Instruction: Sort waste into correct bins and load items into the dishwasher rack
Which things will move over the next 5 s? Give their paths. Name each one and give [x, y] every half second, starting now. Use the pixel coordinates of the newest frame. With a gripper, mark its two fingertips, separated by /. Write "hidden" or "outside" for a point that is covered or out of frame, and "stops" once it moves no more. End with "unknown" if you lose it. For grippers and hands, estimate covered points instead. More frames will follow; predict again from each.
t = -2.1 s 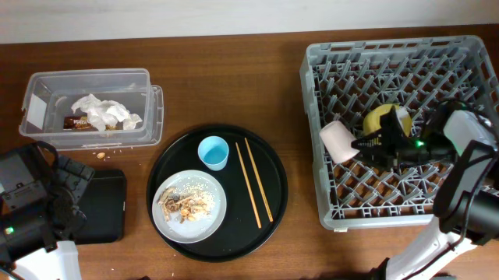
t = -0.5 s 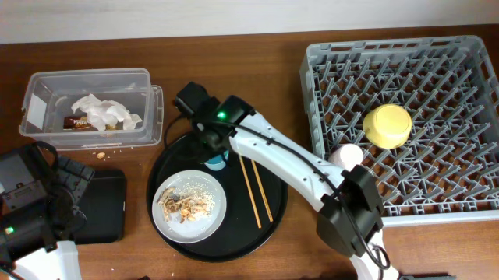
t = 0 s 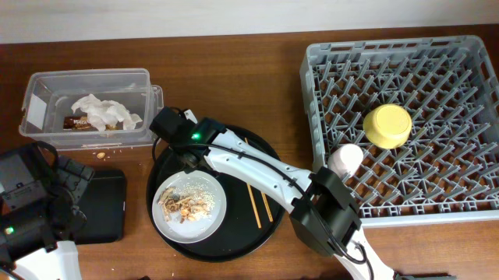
blue cup: hidden hidden [337, 95] [384, 127] [375, 134] [371, 136] [369, 138] [380, 154] [380, 159] stops
robot's right gripper: [193, 156]/[206, 148] [204, 157]/[204, 157] [338, 89]/[339, 89] [402, 128]/[402, 128] [377, 123]/[377, 124] [386, 131]/[386, 131] [383, 132]/[383, 132] [423, 148]/[423, 156] [349, 134]/[366, 136] [257, 166]/[268, 162] [256, 172]/[263, 170]

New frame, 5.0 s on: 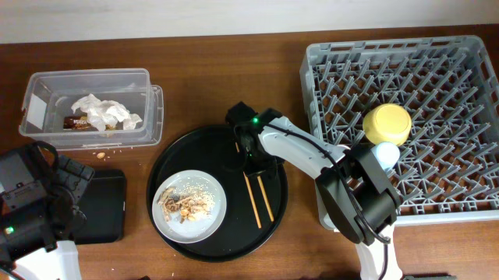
wooden chopstick: [260, 180] [265, 189] [270, 197] [274, 205] [274, 205] [275, 204] [279, 185] [287, 107] [320, 87] [324, 113] [324, 116]
wooden chopstick: [248, 185] [250, 188] [251, 190] [253, 192] stops
robot's right gripper: [256, 172]/[263, 170] [254, 176]/[254, 176] [304, 121]/[314, 120] [271, 202]/[283, 179] [269, 219]/[276, 194] [269, 213]/[273, 199] [274, 200]/[274, 200] [303, 80]/[303, 80] [316, 79]/[320, 78] [299, 93]/[323, 90] [242, 183]/[268, 180]

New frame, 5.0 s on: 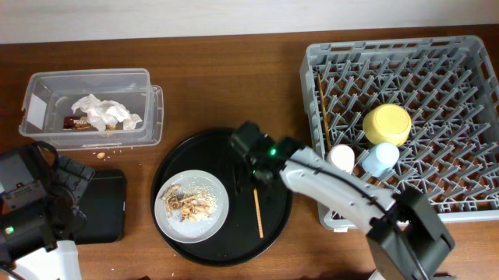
wooden chopstick: [256, 193] [253, 194] [255, 196] [258, 198] [260, 199] [263, 200] [263, 200] [269, 200] [304, 149] [345, 75] [331, 85]
light grey plate: [192, 206] [189, 206] [191, 206] [193, 205] [194, 205] [196, 205] [196, 205] [194, 213] [193, 217] stops
food scraps: [189, 203] [186, 203] [188, 202] [189, 201] [191, 201] [193, 201] [193, 201] [192, 209] [191, 214] stops
round black tray: [222, 197] [219, 197] [221, 197] [223, 198] [225, 199] [226, 199] [226, 199] [225, 205] stops
robot's right gripper: [242, 183]/[268, 180] [251, 200]/[265, 199] [260, 205]/[267, 204] [257, 203]/[270, 202] [252, 204]/[266, 203] [265, 184]/[265, 184] [260, 197]/[274, 195] [261, 203]/[263, 203] [288, 128]/[289, 128] [345, 74]/[346, 74] [320, 87]/[334, 87]

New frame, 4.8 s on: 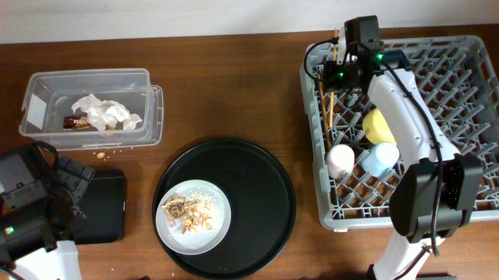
wooden chopstick: [333, 79] [329, 94] [324, 110] stops
light grey plate: [193, 217] [193, 217] [193, 217] [193, 217] [193, 217] [193, 217] [193, 216] [191, 214] [173, 202] [125, 184] [91, 184]
food scraps: [191, 214] [191, 214] [191, 214] [191, 214] [191, 214] [191, 214] [190, 213] [189, 211] [172, 201] [128, 189] [94, 198]
robot's left gripper: [49, 216]/[74, 171] [49, 216]/[74, 171] [49, 216]/[74, 171] [77, 213]/[100, 171] [187, 189]/[214, 178] [225, 212]/[245, 208] [224, 211]/[238, 208] [229, 211]/[229, 211] [220, 198]/[220, 198] [155, 162]/[155, 162] [113, 152]/[113, 152]
robot's right gripper: [332, 80]/[333, 80] [321, 82]/[360, 84] [442, 92]/[485, 117] stops

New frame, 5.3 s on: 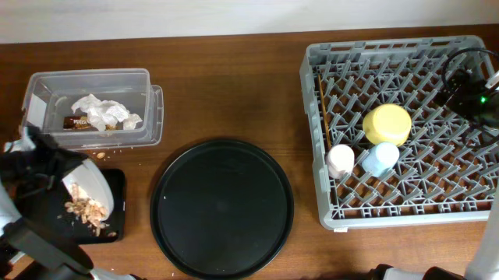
light grey plate: [88, 188] [112, 188] [137, 187] [179, 198] [221, 211] [221, 211] [233, 197] [292, 128] [341, 73] [344, 73] [333, 76]
robot's left gripper: [87, 156]/[87, 156] [50, 168]/[50, 168] [83, 165]/[83, 165] [236, 198]/[236, 198] [222, 197]/[241, 195] [57, 219]/[84, 178] stops
robot's right gripper: [442, 92]/[485, 117] [442, 92]/[485, 117] [442, 92]/[485, 117] [442, 92]/[485, 117] [442, 92]/[485, 117] [346, 120]/[379, 133] [247, 202]/[263, 200] [267, 194]/[267, 194] [381, 78]/[381, 78] [342, 86]/[357, 88] [377, 135]/[425, 148]

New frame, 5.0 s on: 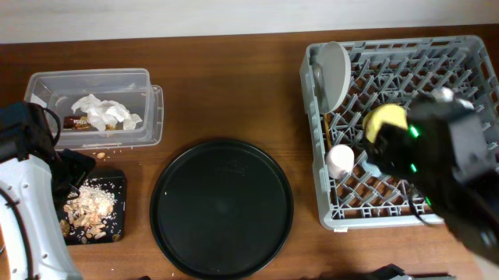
robot's left gripper: [57, 220]/[84, 178] [57, 219]/[84, 178] [58, 219]/[84, 178] [58, 219]/[84, 178] [58, 219]/[84, 178] [91, 202]/[119, 167] [134, 175]/[174, 173] [125, 180]/[168, 178] stops
robot's right gripper: [377, 135]/[425, 148] [371, 205]/[419, 218] [350, 173]/[388, 170] [355, 168]/[394, 168] stops

